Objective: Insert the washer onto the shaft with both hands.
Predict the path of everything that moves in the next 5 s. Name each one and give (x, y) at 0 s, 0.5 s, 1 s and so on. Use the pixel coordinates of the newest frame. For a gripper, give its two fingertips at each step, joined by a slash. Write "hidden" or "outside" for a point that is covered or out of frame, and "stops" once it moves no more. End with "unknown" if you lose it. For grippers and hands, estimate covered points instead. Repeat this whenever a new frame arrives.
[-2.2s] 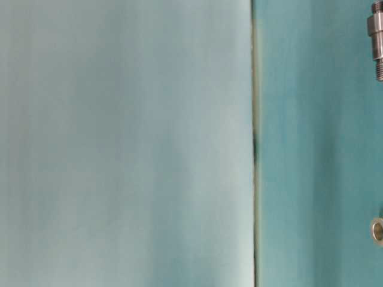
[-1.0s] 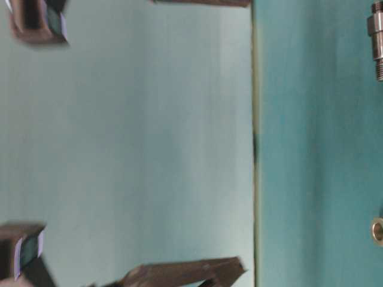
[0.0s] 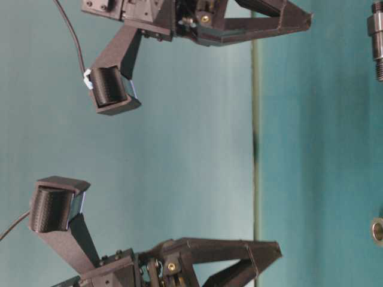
left gripper: (281, 254)/(277, 245) (322, 251)/(303, 239) (364, 249)/(330, 234) (382, 244)/(349, 228) (382, 237)/(365, 224) (382, 235)/(369, 224) (382, 234)/(372, 224) (382, 234)/(372, 224) (382, 234)/(373, 223) stops
right gripper: (312, 17)/(309, 25) (337, 16)/(321, 29) (361, 15)/(332, 34) (376, 12)/(345, 33) (382, 9)/(358, 29) (382, 15)/(363, 33) (382, 19)/(367, 36) stops

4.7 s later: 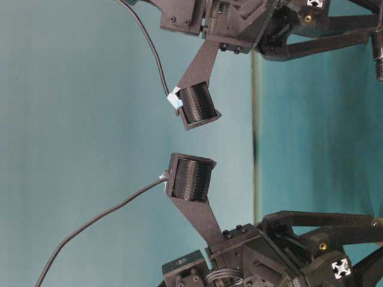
threaded steel shaft: (379, 41) (379, 41) (379, 41) (377, 42) (378, 41) (381, 39) (370, 47) (338, 57) (323, 52) (307, 58) (297, 67)
silver ring washer: (378, 231) (378, 231) hidden hidden hidden hidden (310, 208) (265, 204) (244, 195) (238, 186) (238, 167)
left gripper: (382, 233)/(373, 222) (382, 230)/(375, 220) (382, 228)/(379, 221) (382, 228)/(381, 222) (372, 222)/(366, 215) (354, 212)/(343, 205) (314, 202)/(301, 196) (268, 196)/(256, 191) (245, 186)/(233, 182) (238, 177)/(226, 173) (237, 156)/(227, 153)
right gripper: (382, 21)/(369, 36) (382, 20)/(369, 36) (382, 22)/(371, 35) (382, 25)/(375, 33) (382, 24)/(379, 31) (382, 21)/(381, 28) (382, 28)/(374, 34) (356, 41)/(346, 45) (343, 37)/(333, 41) (327, 45)/(317, 47) (318, 55)/(308, 57)

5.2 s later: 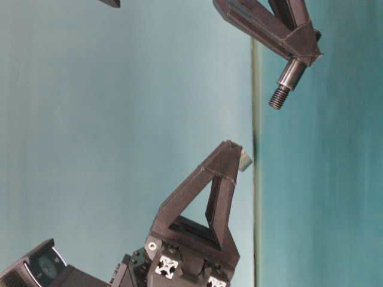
threaded steel shaft: (294, 70) (282, 77) (276, 80) (268, 83) (267, 86) (266, 87) (266, 86) (263, 86) (261, 88) (260, 91) (260, 91)
silver ring washer: (239, 158) (240, 142) (241, 136) (241, 134) (245, 127) (250, 117) (253, 112) (246, 106) (248, 102) (254, 100) (259, 97)
left gripper: (238, 147)/(229, 144) (238, 130)/(230, 128) (239, 123)/(232, 121) (239, 121)/(232, 119) (243, 116)/(236, 113) (248, 105)/(240, 101) (252, 97)/(244, 94) (246, 85)/(240, 83) (248, 81)/(242, 78) (254, 79)/(247, 76) (254, 75)/(259, 85)
right gripper: (316, 59)/(306, 60) (304, 67)/(295, 68) (298, 70)/(289, 70) (291, 74)/(282, 74) (288, 77)/(279, 77) (286, 78)/(277, 78) (287, 77)/(278, 77) (284, 79)/(275, 78) (281, 81)/(272, 80) (278, 82)/(270, 81) (278, 83)/(270, 82)

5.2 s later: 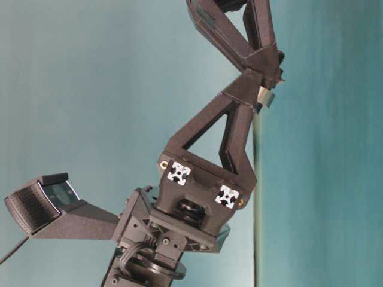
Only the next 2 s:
left gripper: (254, 73)/(266, 90) (250, 147)/(250, 150) (245, 221)/(234, 209) (249, 255)/(233, 237) (253, 258)/(237, 240)

